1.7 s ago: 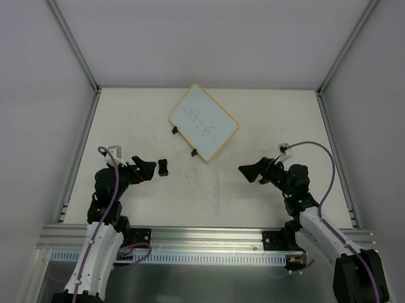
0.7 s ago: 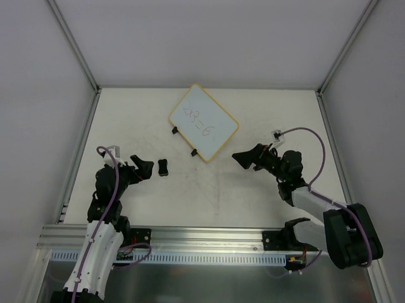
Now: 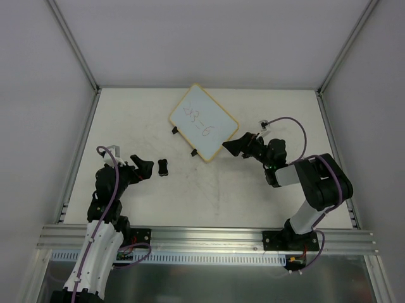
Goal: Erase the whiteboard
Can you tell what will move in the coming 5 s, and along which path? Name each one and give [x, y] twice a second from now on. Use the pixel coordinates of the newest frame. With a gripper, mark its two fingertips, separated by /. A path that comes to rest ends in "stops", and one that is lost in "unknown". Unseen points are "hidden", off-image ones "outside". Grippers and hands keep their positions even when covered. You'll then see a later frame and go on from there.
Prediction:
black eraser: [163, 167] [163, 167] [163, 167] [163, 167] [163, 167] [163, 167] [163, 167] [163, 167] [162, 167] [166, 146] [172, 126]
left gripper: [154, 162]/[133, 155] [154, 161]/[134, 152] [155, 160]/[136, 149] [159, 154]/[142, 138] [165, 160]/[155, 140] [169, 166]/[158, 150] [170, 167]/[151, 168] [168, 167]/[155, 167] [167, 166]/[157, 167] [170, 147]/[162, 146] [176, 126]/[168, 125]
right gripper: [222, 144]/[235, 156] [221, 141]/[232, 150] [221, 138]/[228, 144] [220, 136]/[225, 140] stops

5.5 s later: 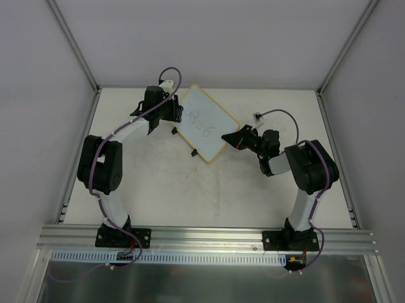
black eraser: [178, 114] [179, 111] [180, 109] [182, 110] [189, 116] [199, 124] [208, 130] [211, 133] [202, 129] [196, 125] [203, 132]
left gripper: [182, 116]/[175, 113] [182, 113]/[176, 110] [184, 110]/[177, 108] [185, 111]/[179, 108] [192, 117]/[186, 114] [202, 125]/[196, 123] [211, 131]/[205, 128] [214, 134]/[208, 131] [206, 130]/[199, 127] [199, 126]/[193, 123] [206, 133]/[200, 130]

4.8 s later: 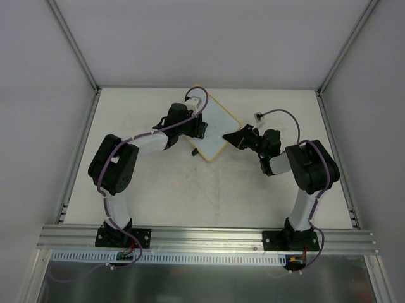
black eraser: [202, 131] [204, 133] [207, 136] [207, 136] [195, 134] [198, 136] [212, 144] [204, 131] [207, 123] [215, 126] [219, 129]
left gripper: [205, 132]/[199, 129] [207, 134]/[201, 131] [210, 137]/[204, 134] [210, 138]/[204, 134] [198, 136]/[192, 133] [201, 137]/[195, 135] [215, 145]/[209, 142] [207, 132]/[201, 129] [210, 125]/[204, 122] [218, 127]/[212, 124] [222, 131]/[216, 127]

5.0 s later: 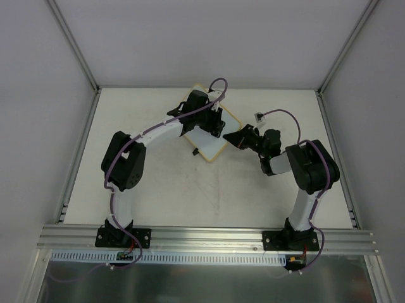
black eraser: [219, 129] [194, 110] [175, 106] [184, 107] [193, 110] [199, 110] [186, 102] [187, 103] [195, 109] [208, 118] [216, 131]
left gripper: [222, 131]/[216, 127] [197, 111]/[190, 109] [179, 106]/[172, 105] [187, 108]/[181, 106] [196, 111]/[190, 109] [202, 111]/[195, 109] [189, 104]/[183, 101] [191, 104]/[184, 102] [198, 110]/[192, 107] [211, 120]/[204, 116] [219, 133]/[213, 129]

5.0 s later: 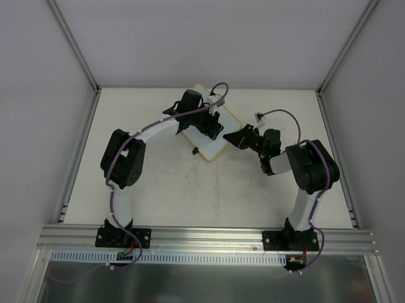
black eraser: [216, 131] [218, 134] [214, 147] [200, 173] [177, 171] [159, 168] stops
left gripper: [219, 133]/[213, 129] [221, 136]/[215, 132] [217, 148]/[211, 145] [203, 174]/[196, 172] [181, 170]/[172, 170] [164, 166]/[154, 167] [168, 162]/[148, 159] [162, 159]/[153, 134] [158, 165]/[146, 140] [156, 171]/[144, 148] [156, 167]/[140, 156]
right gripper: [223, 136]/[227, 140] [223, 136]/[228, 140] [223, 136]/[228, 140] [222, 136]/[227, 140] [222, 136]/[227, 140] [222, 136]/[227, 140] [221, 136]/[228, 142] [222, 136]/[235, 147] [231, 141]/[244, 155] [249, 157]/[258, 176] [252, 172]/[259, 190]

